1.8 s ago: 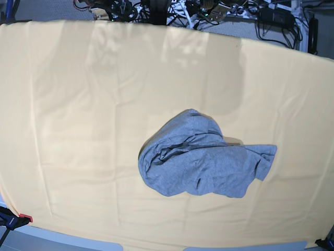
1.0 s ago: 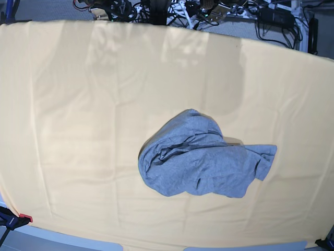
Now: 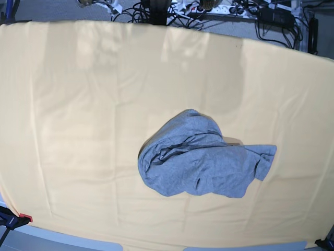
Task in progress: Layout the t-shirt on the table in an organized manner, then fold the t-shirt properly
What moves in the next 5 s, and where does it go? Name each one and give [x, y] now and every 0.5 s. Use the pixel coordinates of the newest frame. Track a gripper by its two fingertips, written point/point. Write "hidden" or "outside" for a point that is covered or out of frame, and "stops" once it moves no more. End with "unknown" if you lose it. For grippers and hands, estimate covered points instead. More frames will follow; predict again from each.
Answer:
robot's left gripper: outside outside outside [248, 22]/[247, 22] [243, 73]/[243, 73] [248, 111]/[247, 111] [244, 126]/[243, 126] [228, 135]/[228, 135] [193, 152]/[184, 139] [183, 138]/[183, 138] [189, 131]/[182, 118]
robot's right gripper: outside outside outside [45, 9]/[44, 10] [38, 46]/[37, 47] [39, 49]/[38, 49] [64, 63]/[63, 64] [65, 72]/[64, 72] [64, 65]/[63, 66] [64, 65]/[63, 66] [61, 67]/[61, 68]

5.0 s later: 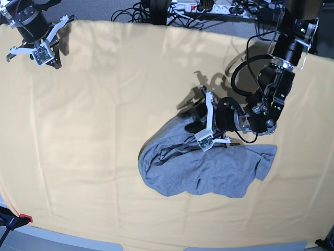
blue-grey t-shirt: [201, 159] [201, 159] [199, 153] [195, 144] [188, 135] [181, 122] [178, 116] stops
robot's left gripper: [189, 131]/[182, 118] [183, 129]/[183, 128] [184, 125]/[184, 124] [162, 106]/[162, 105] [148, 93]/[148, 92] [123, 53]/[123, 52] [123, 50]/[123, 44] [145, 123]/[140, 102] [214, 145]/[203, 127] [196, 124]/[195, 122] [177, 167]/[175, 163]

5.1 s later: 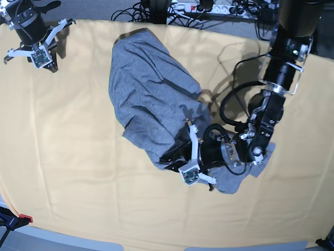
blue-grey t-shirt: [176, 116] [176, 134] [172, 155] [171, 155] [171, 155] [171, 155] [170, 155] [171, 155] [173, 154] stops
robot's left gripper: [170, 169]/[168, 166] [163, 209]/[161, 206] [178, 220]/[162, 205] [224, 208]/[211, 198] [258, 174]/[248, 167] [268, 143]/[257, 130] [255, 150]/[255, 150] [251, 156]/[251, 155] [251, 161]/[251, 160] [275, 149]/[263, 135] [305, 138]/[294, 127]

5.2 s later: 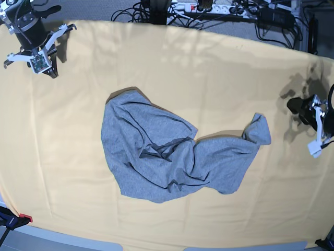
blue-grey t-shirt: [174, 153] [174, 153] [175, 153] [175, 153] [176, 153] [178, 153] [179, 154] [181, 154] [173, 150] [163, 143] [161, 140]
robot's left gripper: [299, 119]/[288, 108] [278, 108]/[267, 99] [259, 118]/[248, 109] [256, 112]/[255, 112] [281, 127]/[280, 126] [295, 132]/[294, 131] [293, 131]/[292, 130] [293, 131]/[292, 130] [293, 131]/[292, 130] [294, 136]/[294, 135] [295, 138]/[294, 137]
robot's right gripper: [58, 77]/[57, 77] [58, 76]/[57, 77] [57, 77]/[57, 77] [79, 68]/[64, 77] [95, 65]/[79, 76] [120, 81]/[106, 89] [123, 100]/[110, 104] [129, 105]/[117, 107] [109, 126]/[108, 127] [48, 142]/[47, 143] [60, 132]/[41, 139]

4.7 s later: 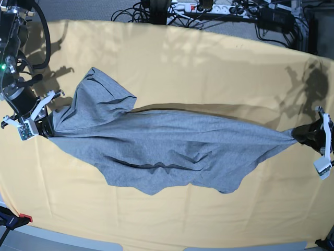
blue-grey t-shirt: [161, 140] [161, 140] [161, 140] [161, 140] [161, 140] [159, 138] [156, 125] [155, 110] [158, 95] [160, 89] [160, 89]
robot's left gripper: [295, 138]/[294, 137] [296, 138]/[295, 137] [297, 138]/[296, 137] [297, 138]/[296, 137] [297, 138]/[296, 137] [297, 138]/[296, 137] [295, 138]/[294, 137] [287, 117]/[287, 116] [292, 65]/[291, 64] [301, 50]/[298, 40] [313, 101]/[305, 76]
robot's right gripper: [54, 138]/[53, 139] [52, 129]/[36, 136] [77, 84]/[64, 91] [91, 89]/[77, 91] [104, 93]/[88, 96] [89, 93]/[88, 94] [61, 62]/[60, 63] [58, 36]/[57, 37] [59, 11]/[57, 12] [64, 1]/[51, 11] [55, 13]/[38, 25]

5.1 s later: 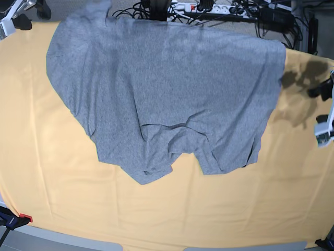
blue-grey t-shirt: [160, 89] [160, 89] [160, 89] [160, 89] [160, 89] [164, 91] [167, 93] [170, 95] [178, 89] [192, 90] [194, 90]
robot's left gripper: [316, 116]/[307, 91] [306, 146]/[292, 139] [277, 137]/[267, 140] [260, 143]/[248, 146] [250, 148]/[240, 150] [246, 159]/[245, 159] [284, 171]/[284, 171] [300, 130]/[299, 130] [314, 115]/[313, 115] [332, 117]/[331, 117] [332, 117]/[331, 117]
robot's right gripper: [53, 17]/[36, 28] [46, 33]/[28, 45] [46, 37]/[28, 48] [46, 37]/[28, 48] [46, 37]/[28, 48] [44, 62]/[25, 73] [68, 107]/[51, 117] [92, 141]/[78, 147] [98, 158]/[87, 160] [115, 150]/[105, 153] [132, 141]/[122, 143]

